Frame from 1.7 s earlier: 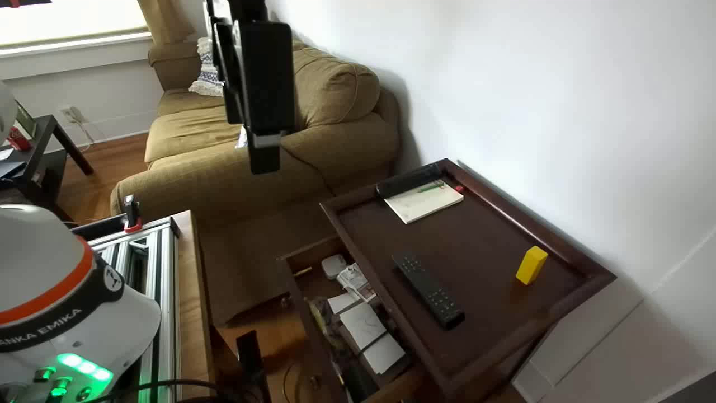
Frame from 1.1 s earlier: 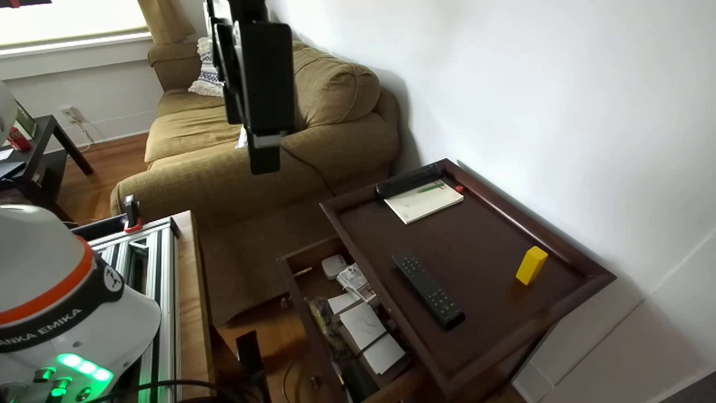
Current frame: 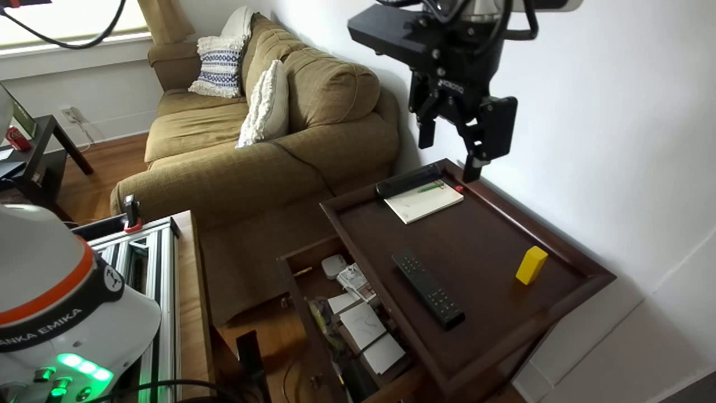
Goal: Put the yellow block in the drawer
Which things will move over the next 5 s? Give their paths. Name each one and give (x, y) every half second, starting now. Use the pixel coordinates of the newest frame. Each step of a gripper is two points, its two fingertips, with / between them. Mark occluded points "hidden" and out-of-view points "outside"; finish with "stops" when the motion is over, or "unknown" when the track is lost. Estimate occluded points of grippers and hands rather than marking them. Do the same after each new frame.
yellow block: (531, 265) (531, 265) (531, 265) (531, 265) (531, 265) (531, 265) (531, 265) (531, 265) (530, 265) (490, 256) (437, 242)
gripper: (469, 180)/(427, 150) (533, 212)/(491, 178) (553, 238)/(511, 203) (557, 239)/(515, 204) (550, 241)/(509, 209) (554, 253)/(511, 224) (562, 264)/(520, 236) (556, 266)/(524, 245) (544, 265)/(529, 255) (526, 261)/(514, 250) (447, 248)/(439, 234)

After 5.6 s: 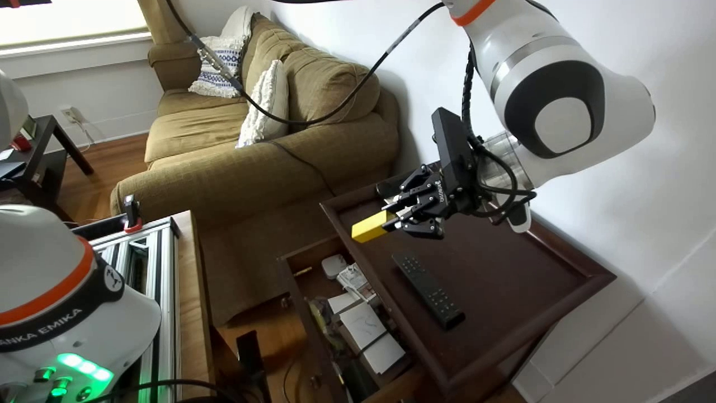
yellow block: (373, 226) (364, 227) (365, 228) (352, 237) (326, 257) (318, 271) (315, 271) (320, 276) (324, 284) stops
gripper: (385, 230)/(385, 216) (373, 234)/(377, 221) (374, 236)/(378, 222) (366, 242)/(370, 229) (332, 264)/(338, 251) (323, 282)/(330, 270) (318, 275)/(326, 265) (312, 267)/(322, 259) (305, 279)/(330, 259) (311, 267)/(334, 235) (325, 240)/(339, 207)

